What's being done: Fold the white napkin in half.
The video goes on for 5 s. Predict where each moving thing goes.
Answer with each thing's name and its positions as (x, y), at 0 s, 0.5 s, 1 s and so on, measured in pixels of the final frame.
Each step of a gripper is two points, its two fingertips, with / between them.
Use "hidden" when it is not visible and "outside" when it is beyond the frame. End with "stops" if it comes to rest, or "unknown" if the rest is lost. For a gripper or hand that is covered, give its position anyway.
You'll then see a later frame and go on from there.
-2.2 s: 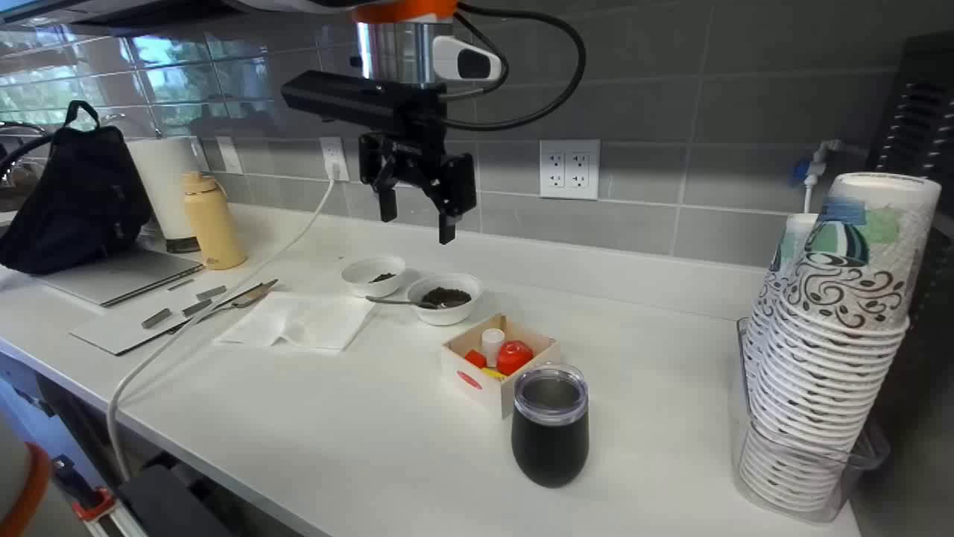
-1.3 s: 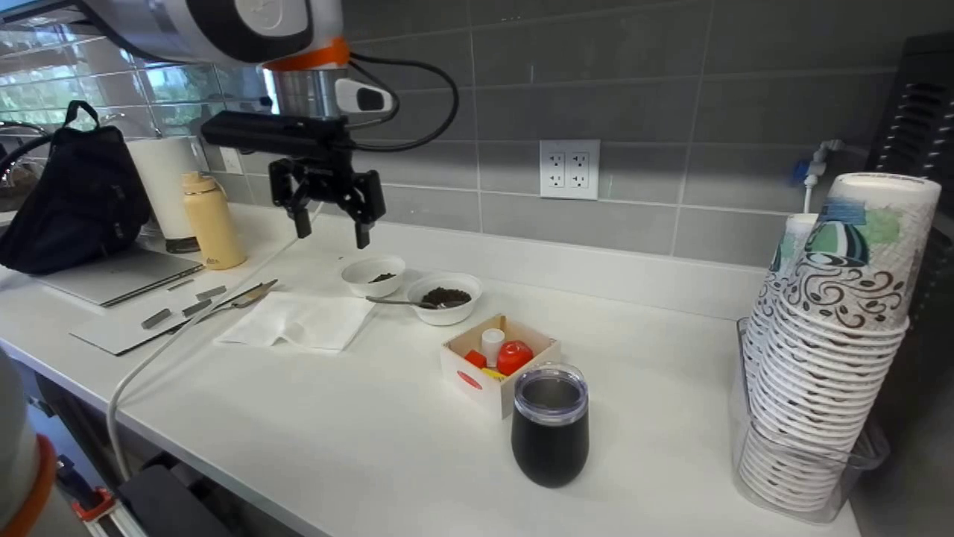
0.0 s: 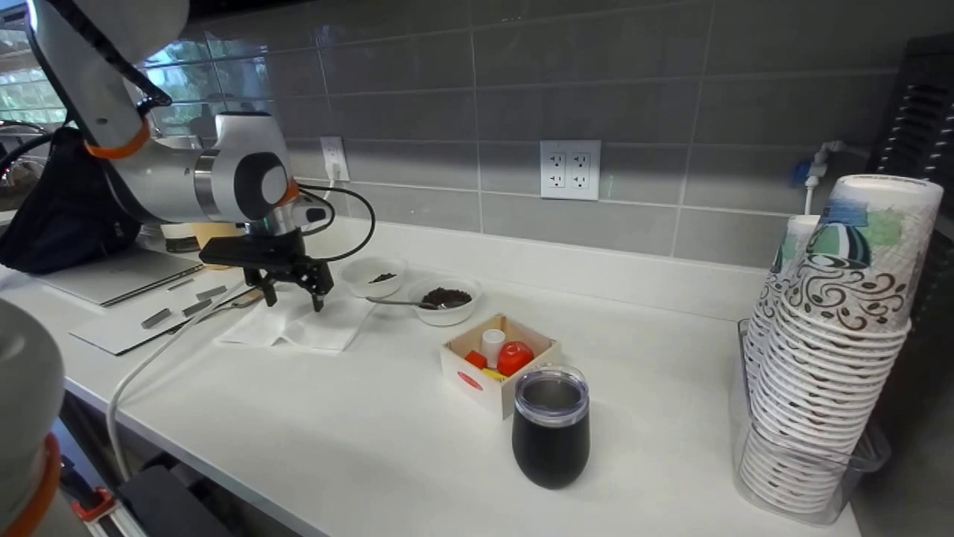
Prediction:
white paper napkin: (298, 322) (298, 322) (299, 321) (293, 317) (276, 312) (286, 312) (319, 314) (350, 326) (355, 355) (330, 362) (316, 361)
metal spoon: (404, 303) (404, 303) (404, 303) (404, 303) (404, 303) (412, 305) (423, 307) stops
gripper: (319, 308)/(275, 304) (320, 319)/(278, 317) (317, 323)/(297, 323) (302, 316)/(300, 316) (271, 301)/(268, 302) (277, 294)/(275, 295) (307, 305)/(306, 306) (344, 305)/(343, 307) (341, 358)/(340, 360) (321, 352)/(320, 354) (314, 350)/(312, 352)

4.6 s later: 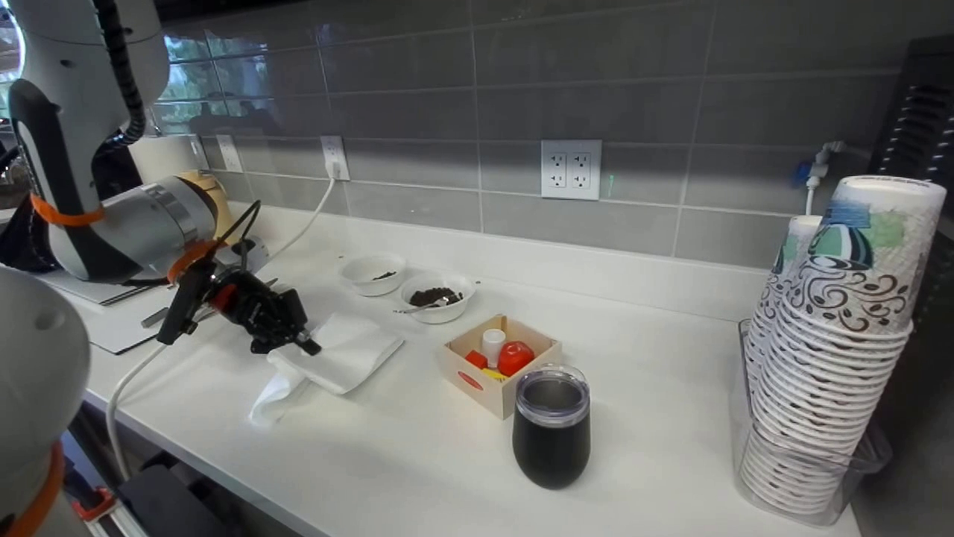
white paper napkin: (325, 361) (314, 361) (298, 363) (294, 359) (315, 321) (334, 313) (347, 336) (329, 321) (293, 293) (255, 289) (203, 275)
gripper: (319, 350)/(318, 352) (312, 351)/(311, 352) (304, 350)/(289, 362) (293, 354)/(292, 354) (314, 307)/(313, 308) (327, 272)/(326, 273) (343, 316)/(343, 318) (323, 312)/(323, 313) (295, 274)/(293, 274) (274, 282)/(273, 282) (203, 275)/(201, 275)

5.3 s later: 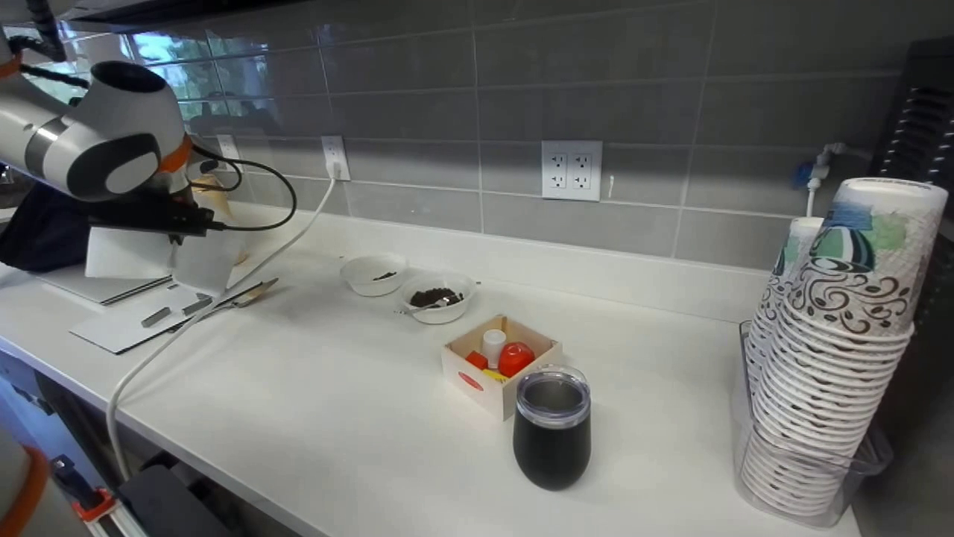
white paper napkin: (167, 257) (176, 245) (201, 275) (201, 300) (208, 314) (218, 322) (227, 328) (222, 329) (217, 330) stops
gripper: (180, 243)/(178, 243) (200, 223)/(198, 222) (230, 271)/(229, 270) (224, 299)/(222, 299) (238, 323)/(236, 322) (268, 336)/(242, 327) (288, 336)/(240, 322) (272, 331)/(221, 323) (256, 317)/(202, 320) (249, 315)/(192, 324) (242, 308)/(185, 317)

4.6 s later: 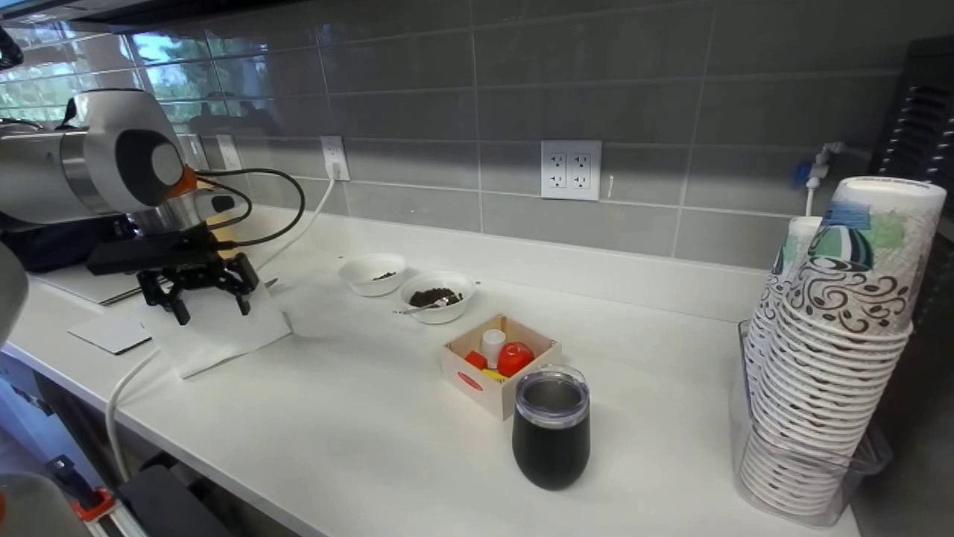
white paper napkin: (213, 330) (214, 328) (214, 326) (218, 325) (220, 320) (229, 314) (242, 313) (254, 325) (263, 335) stops
gripper: (247, 314)/(191, 323) (241, 307)/(184, 316) (245, 303)/(188, 313) (253, 312)/(198, 323) (261, 328)/(212, 339) (266, 321)/(221, 335) (286, 322)/(241, 336) (297, 338)/(250, 353) (305, 346)/(256, 359) (300, 329)/(250, 342) (285, 315)/(233, 330)

